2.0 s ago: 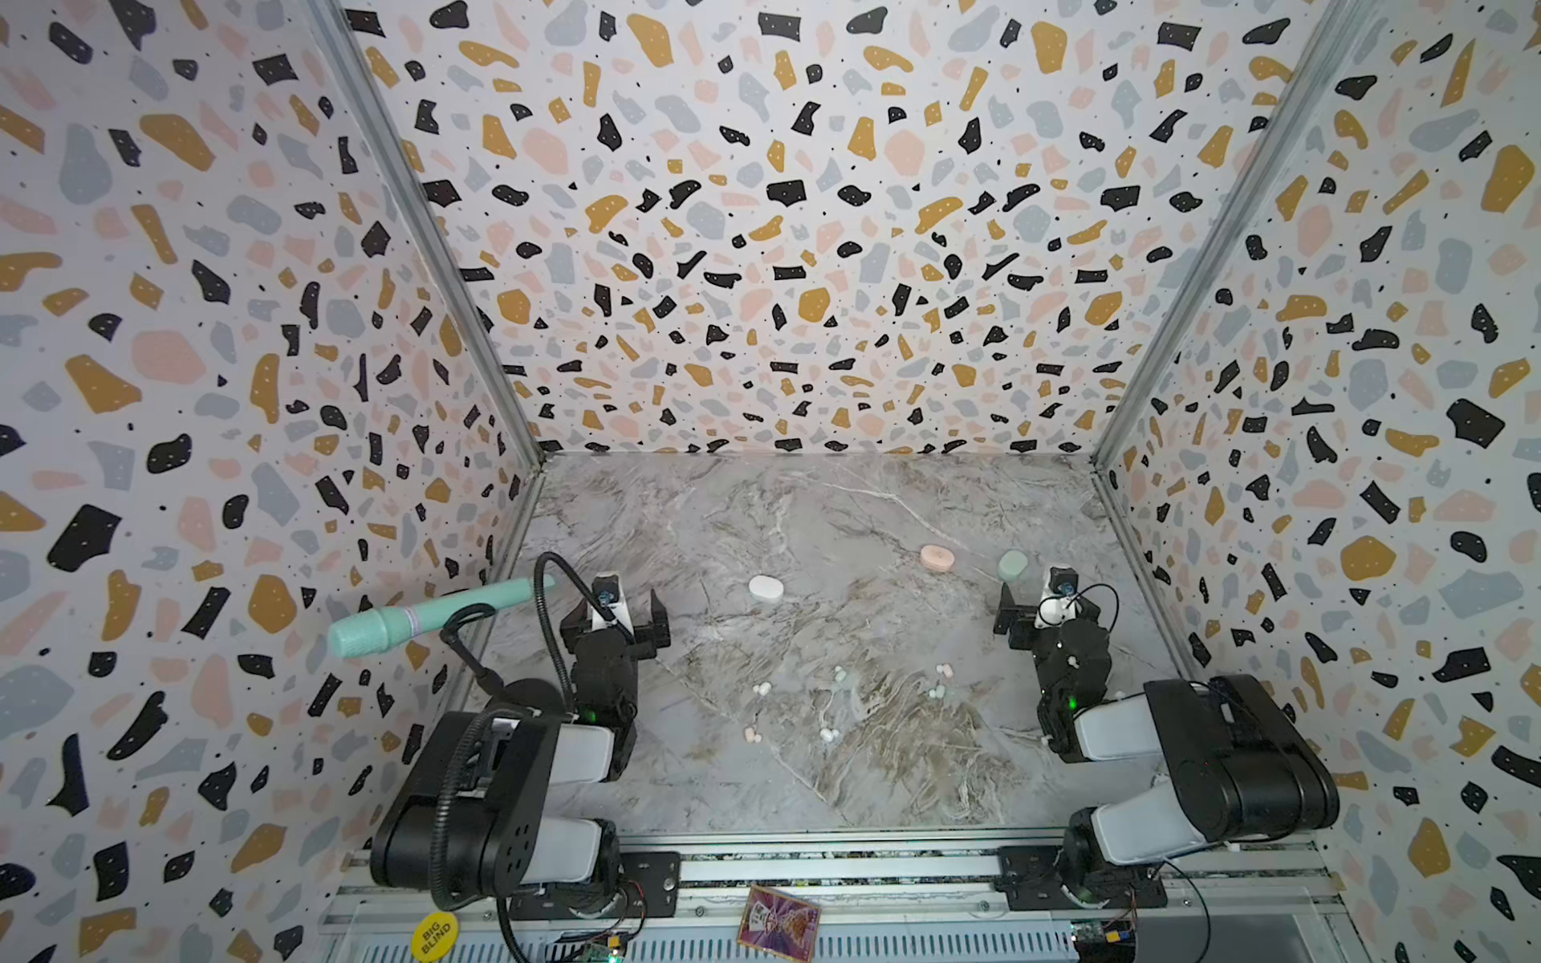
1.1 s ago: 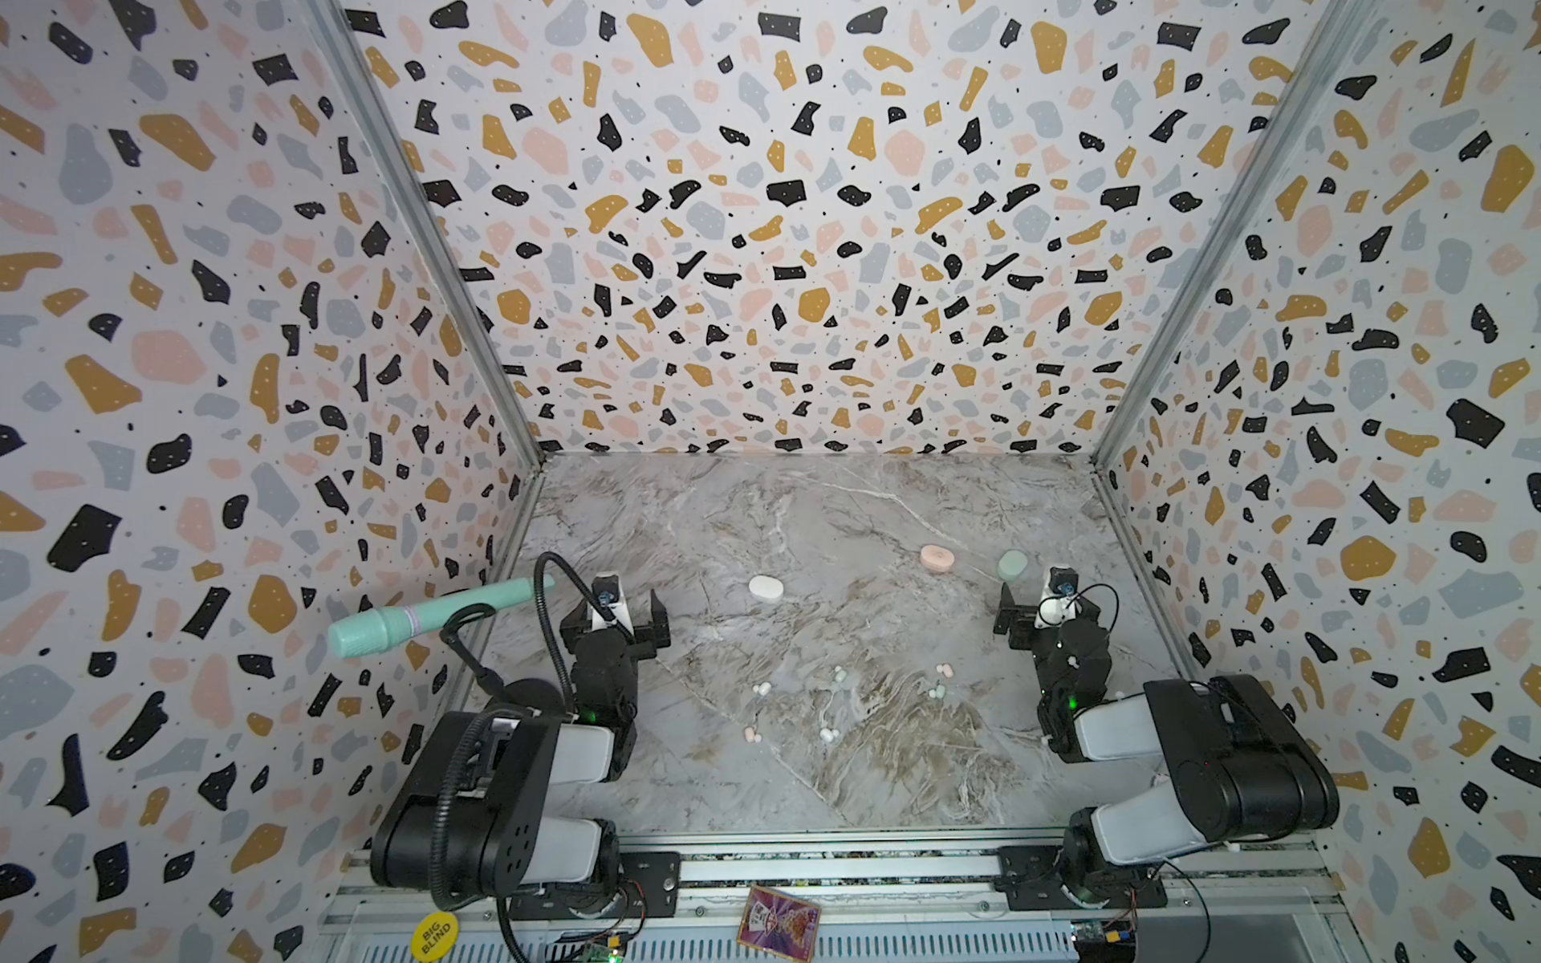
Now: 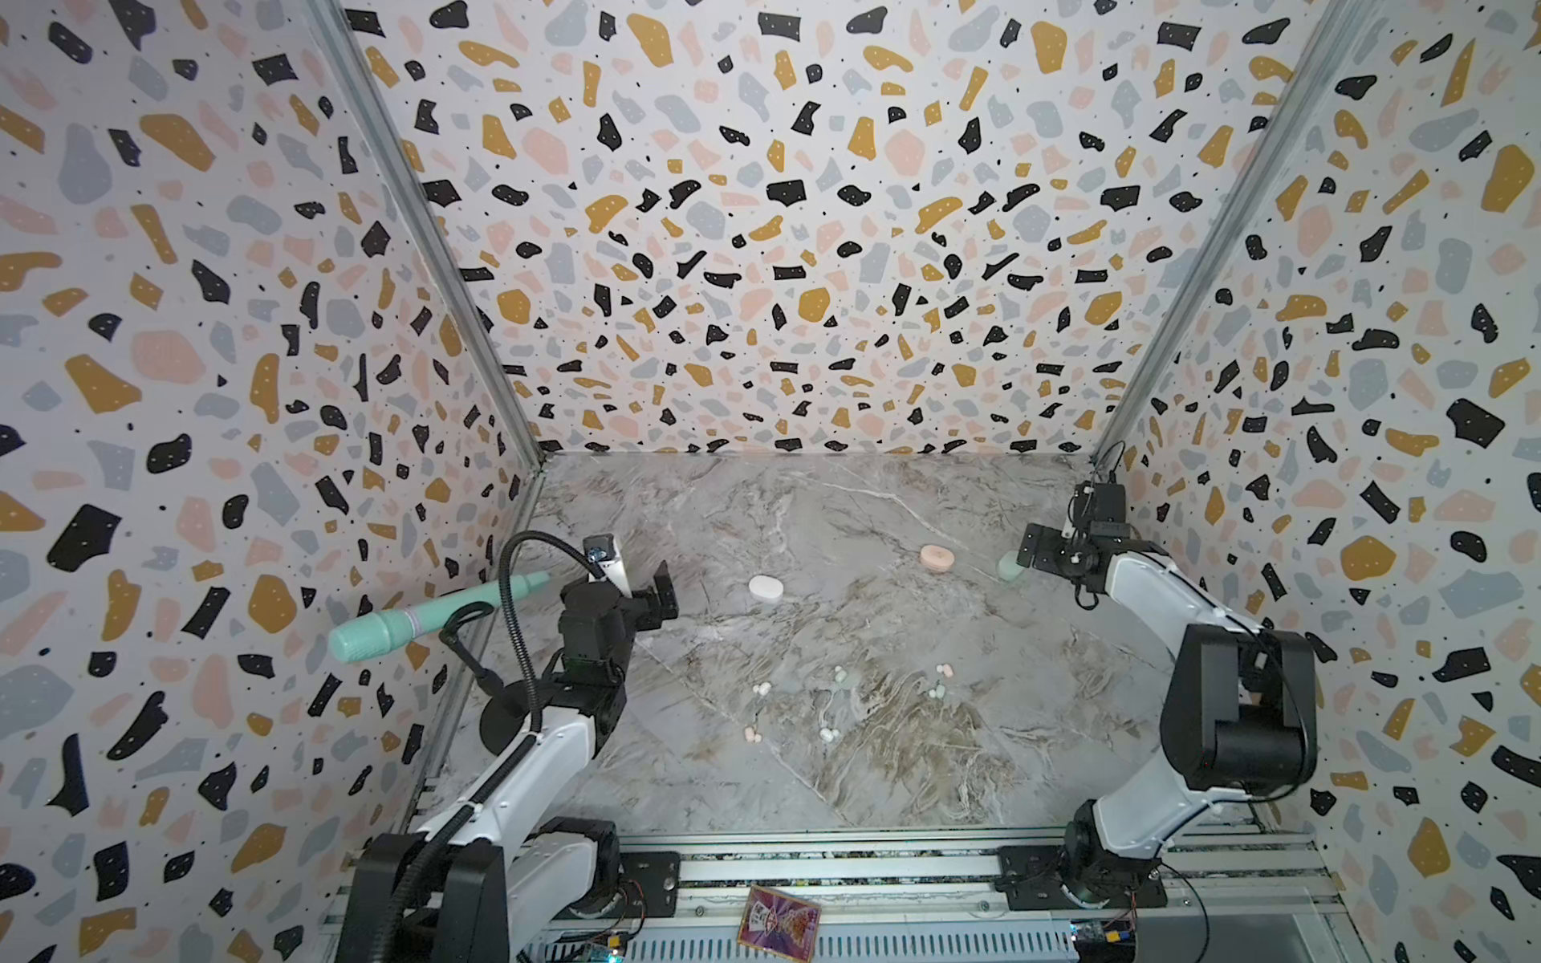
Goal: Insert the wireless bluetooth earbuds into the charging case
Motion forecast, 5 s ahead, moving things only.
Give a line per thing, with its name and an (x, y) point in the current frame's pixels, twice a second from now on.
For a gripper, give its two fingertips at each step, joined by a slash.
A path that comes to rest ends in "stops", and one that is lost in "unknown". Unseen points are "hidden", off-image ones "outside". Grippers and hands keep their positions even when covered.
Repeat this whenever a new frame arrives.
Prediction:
robot's left gripper: (599, 573)/(664, 566) (618, 572)/(681, 569) (621, 573)/(684, 570) (626, 574)/(688, 573) (630, 575)/(693, 575) stops
robot's right gripper: (1025, 547)/(1081, 564) (996, 558)/(1050, 570) (1013, 581)/(1068, 595) (1034, 582)/(1089, 598) (1010, 575)/(1063, 587) (1031, 570)/(1084, 583) (1017, 550)/(1063, 567) (1007, 550)/(1047, 568) stops

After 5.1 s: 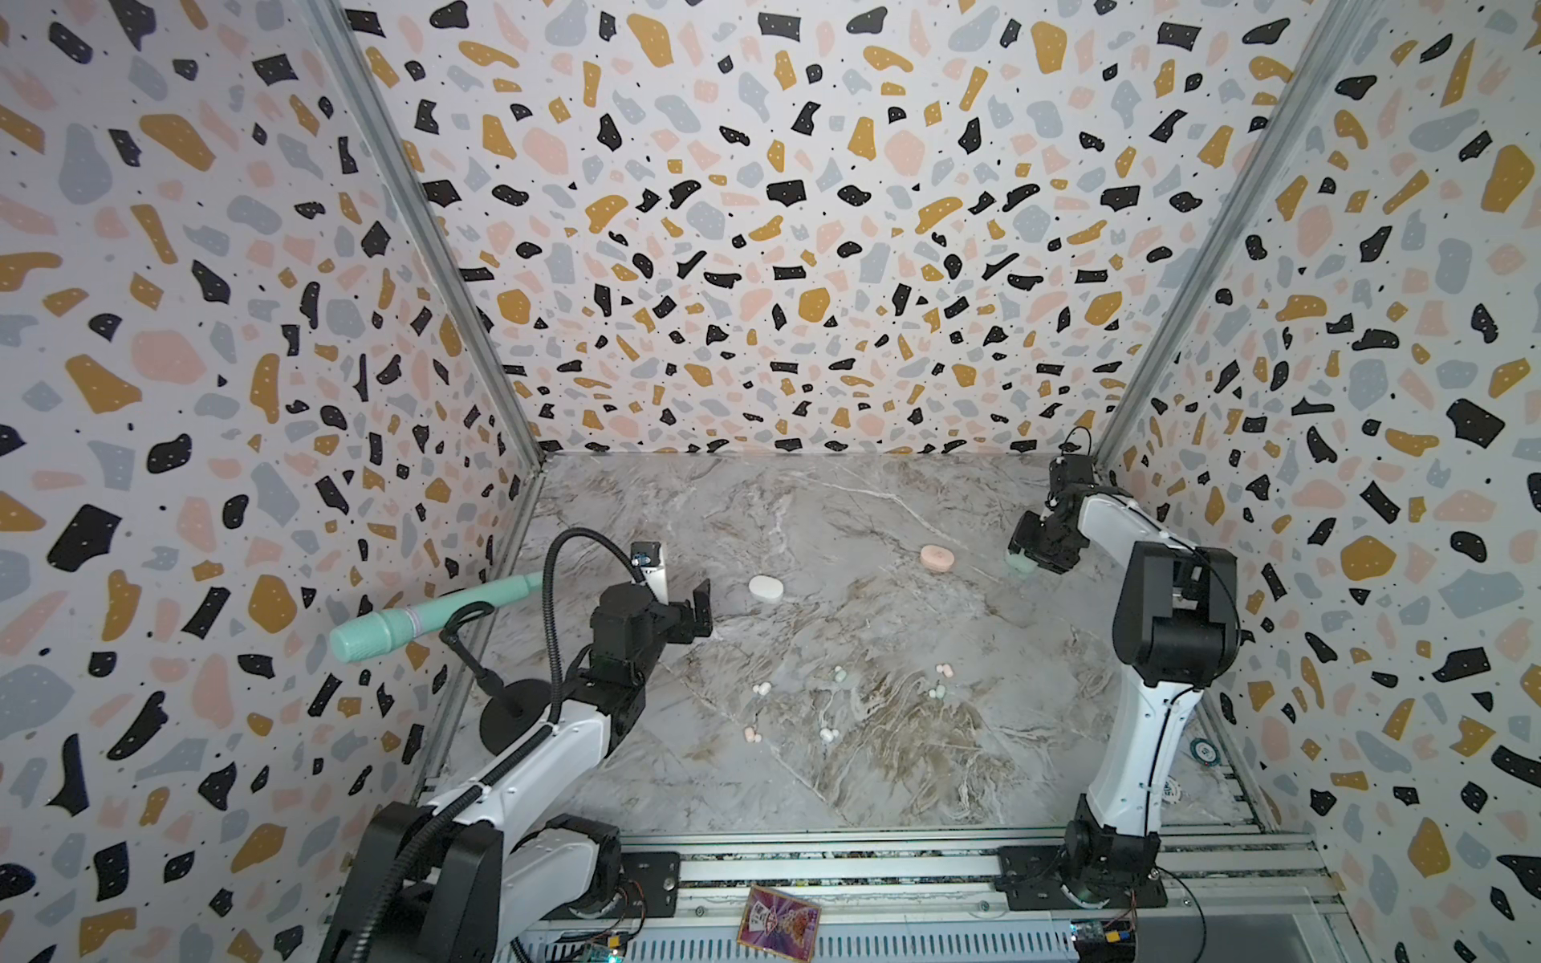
mint green charging case: (1023, 563) (1021, 563) (1021, 561) (1021, 561) (1022, 562) (1016, 566) (971, 574) (912, 588) (876, 593) (868, 599) (864, 603)
robot's left gripper: (646, 581)/(708, 585) (671, 584)/(732, 595) (670, 584)/(732, 595) (670, 585)/(731, 596) (670, 585)/(731, 596) (686, 582)/(746, 594) (772, 594)/(820, 631) (829, 594)/(865, 644) (857, 588)/(884, 636) (868, 595)/(887, 633) (871, 591)/(888, 625)
robot's right gripper: (1012, 550)/(1038, 563) (1006, 566)/(1040, 580) (1000, 547)/(1041, 565) (1005, 549)/(1039, 566) (1009, 550)/(1039, 565) (1007, 557)/(1038, 571) (954, 568)/(988, 575) (878, 582)/(912, 578) (857, 599)/(891, 591) (851, 604)/(885, 595) (846, 601)/(878, 595)

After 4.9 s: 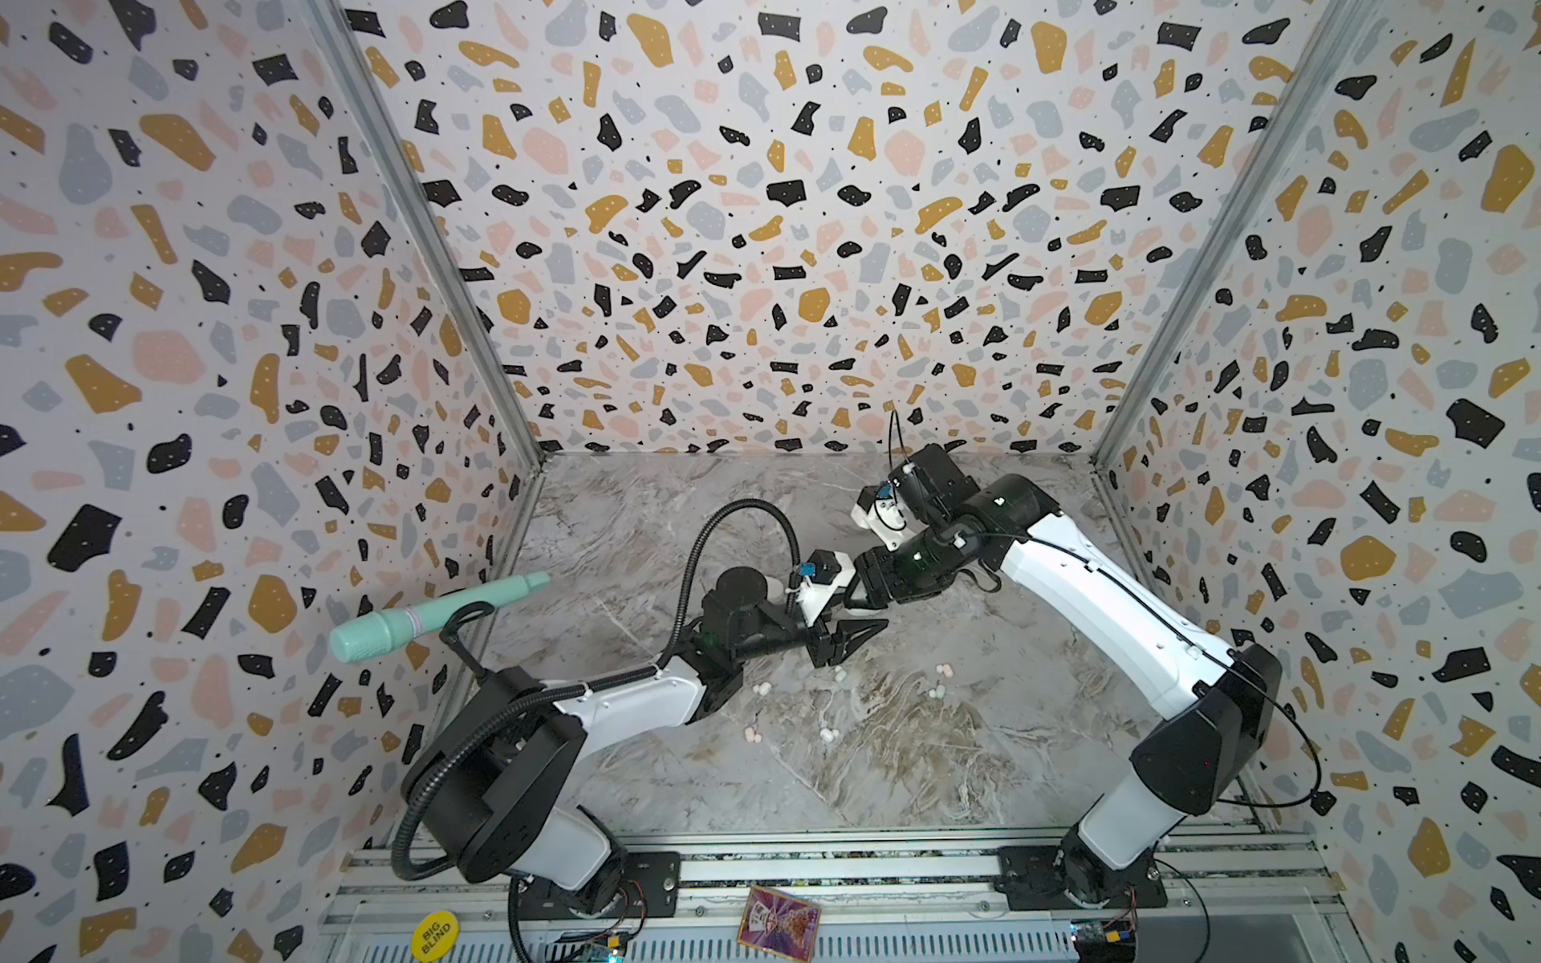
robot's right gripper: (846, 602)/(878, 595) (847, 598)/(878, 594) (845, 598)/(877, 595) (843, 597)/(874, 596) (843, 598)/(874, 597) (843, 599)/(873, 598) (842, 601)/(873, 599) (841, 602)/(872, 600) (841, 603)/(872, 600) (836, 604)/(877, 599) (870, 581)/(917, 579)

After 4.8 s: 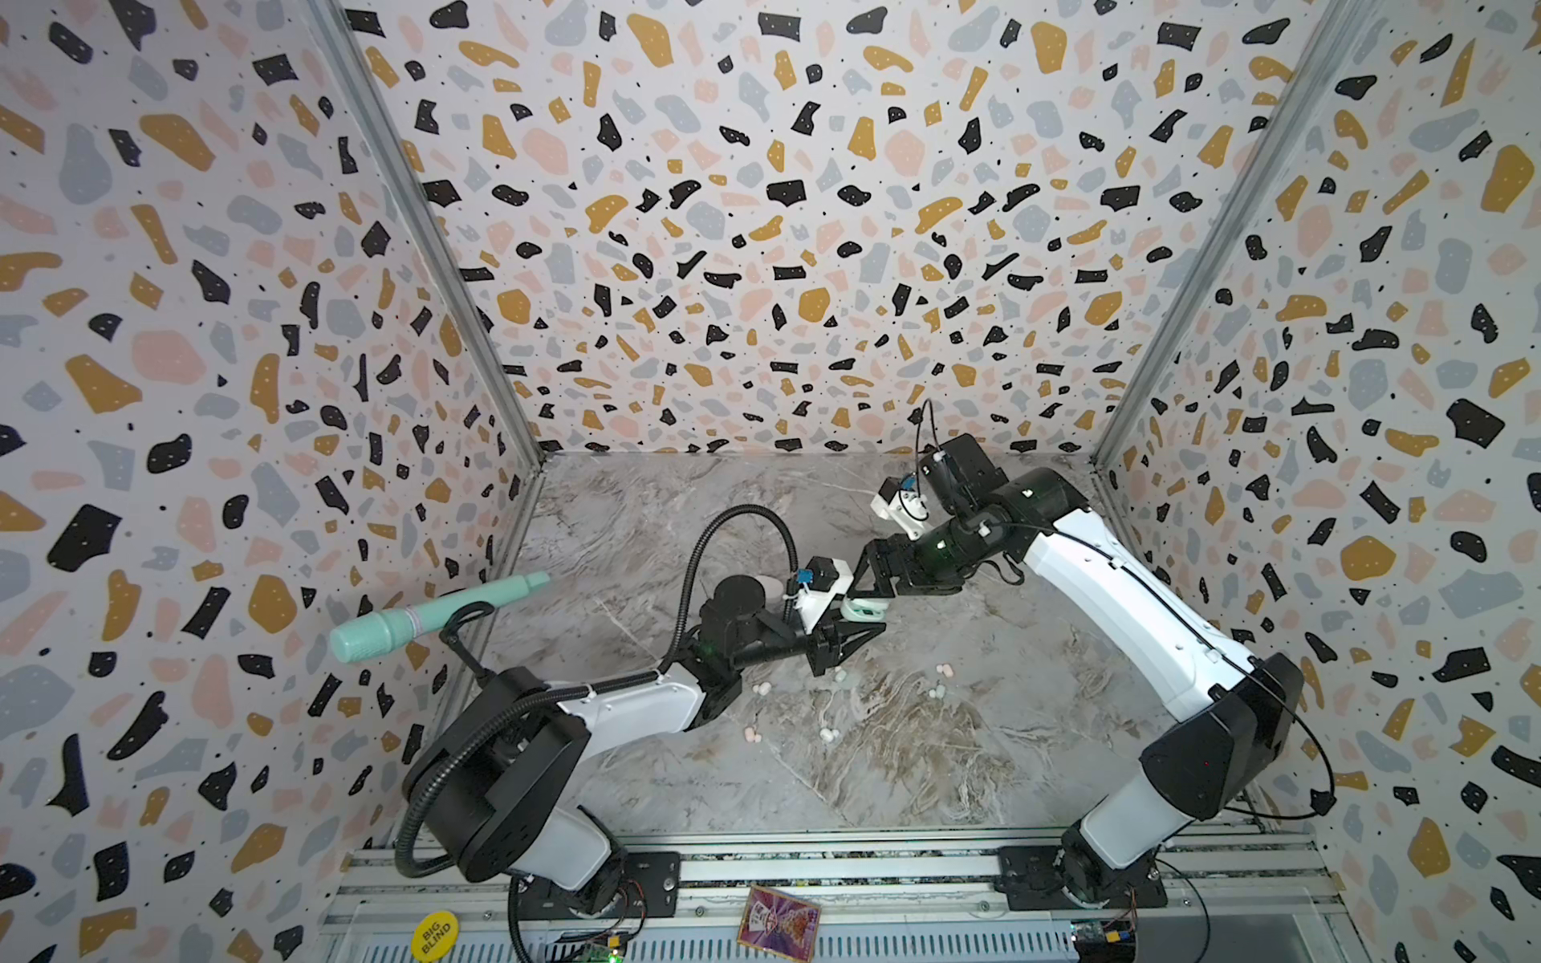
robot's left gripper: (873, 603)/(884, 627) (865, 606)/(877, 630) (866, 607)/(877, 631) (864, 613)/(874, 638) (864, 619)/(874, 644) (859, 622)/(870, 646) (854, 619)/(865, 642) (851, 622)/(863, 646) (851, 634)/(863, 659) (868, 620)/(878, 646) (866, 623)/(876, 648)
robot's right gripper: (851, 591)/(898, 590) (878, 585)/(924, 572) (861, 629)/(899, 589) (859, 613)/(899, 575) (849, 591)/(890, 558) (847, 593)/(890, 562) (890, 582)/(934, 571) (923, 656)/(971, 670) (919, 657)/(960, 674) (915, 682)/(955, 700) (906, 686)/(944, 703)

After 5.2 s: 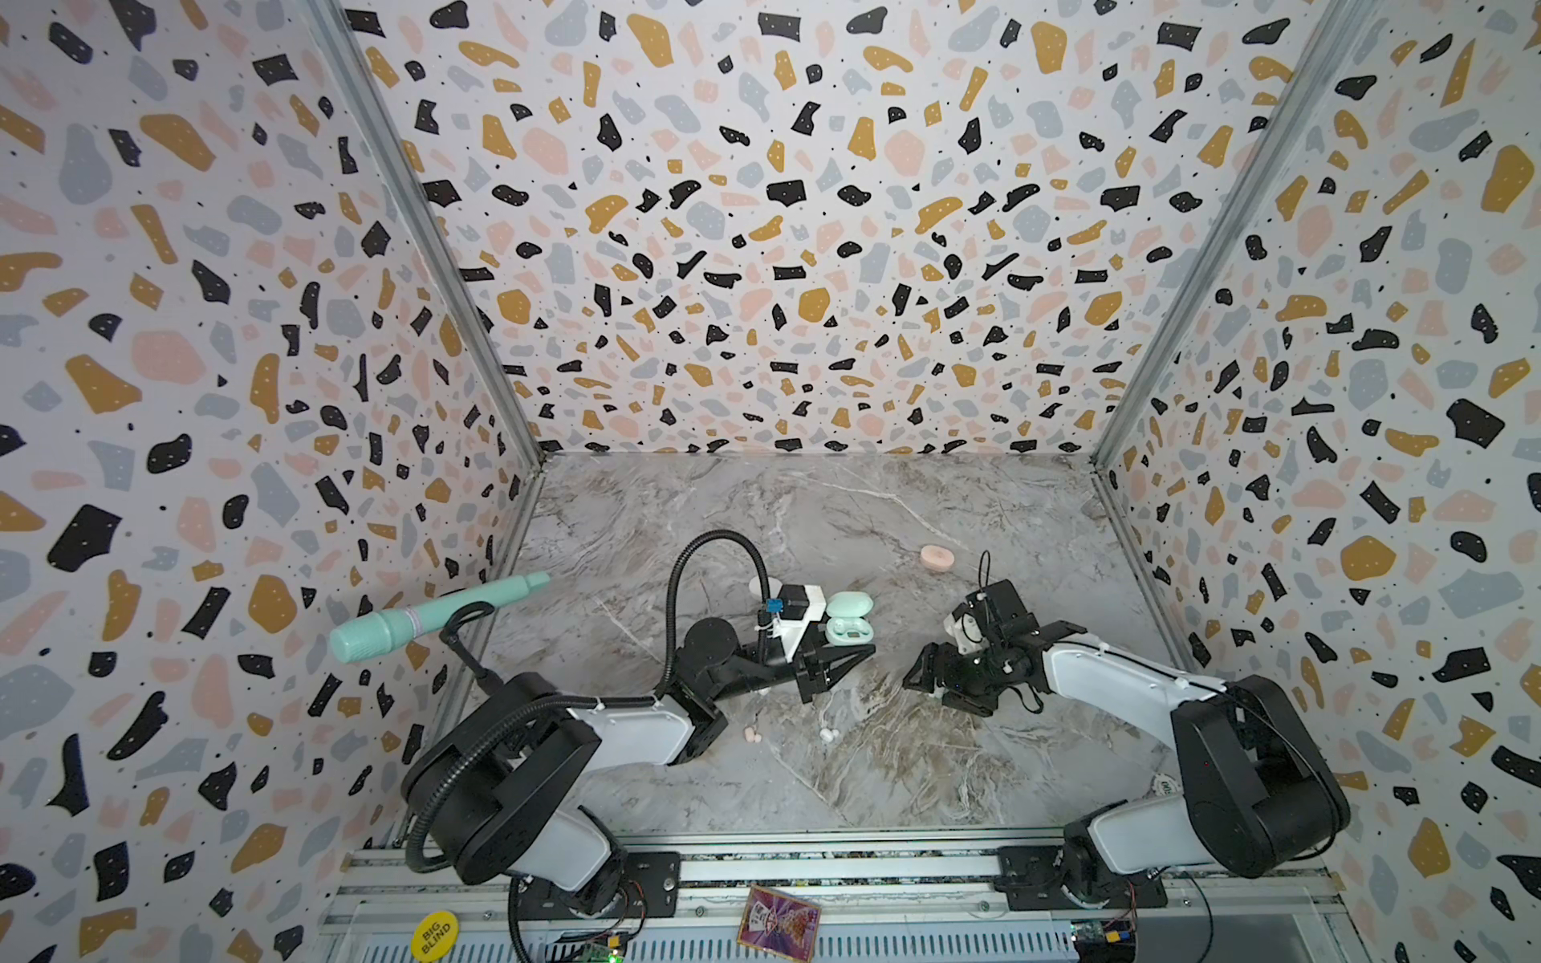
robot's right gripper: (904, 684)/(941, 702) (880, 659)/(915, 674) (898, 675)/(937, 690) (894, 670)/(935, 683) (877, 660)/(917, 670) (893, 661)/(927, 665) stops

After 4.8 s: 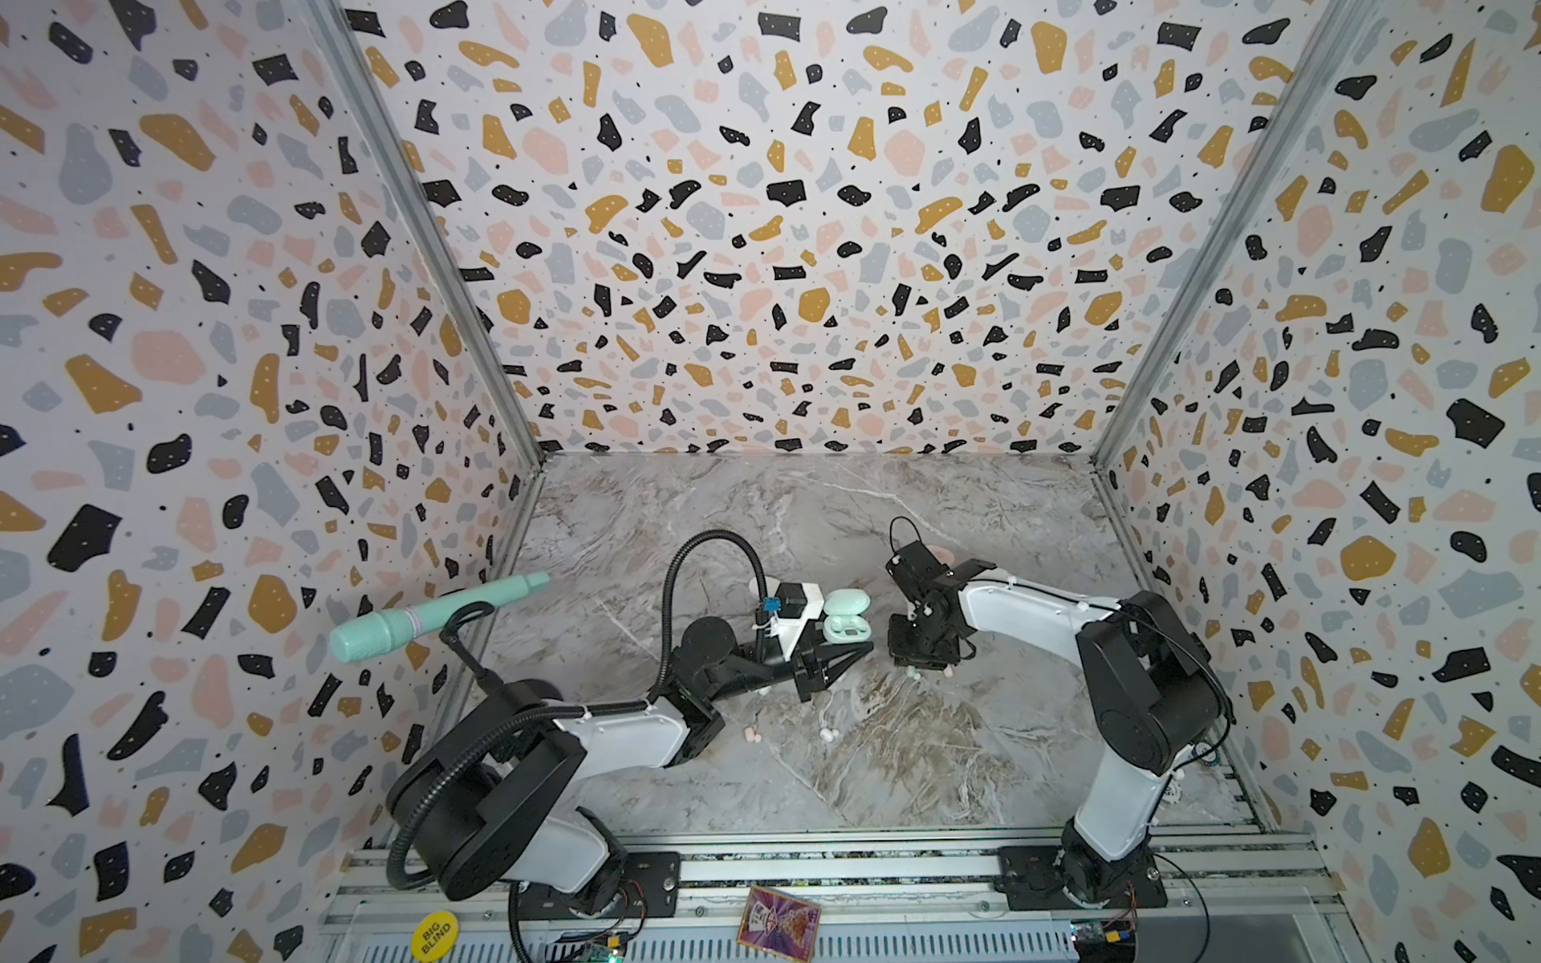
robot's left gripper: (862, 622)/(872, 646) (862, 622)/(872, 646) (861, 622)/(872, 646) (861, 622)/(872, 647) (863, 624)/(874, 648) (884, 616)/(892, 639) (892, 614)/(898, 637) stops
robot's right gripper: (896, 662)/(915, 665) (901, 668)/(917, 670) (904, 671)/(915, 672) (905, 670)/(913, 671) (915, 628)/(923, 629) (918, 584)/(922, 583) (896, 605)/(899, 603) (882, 609)/(884, 607) stops

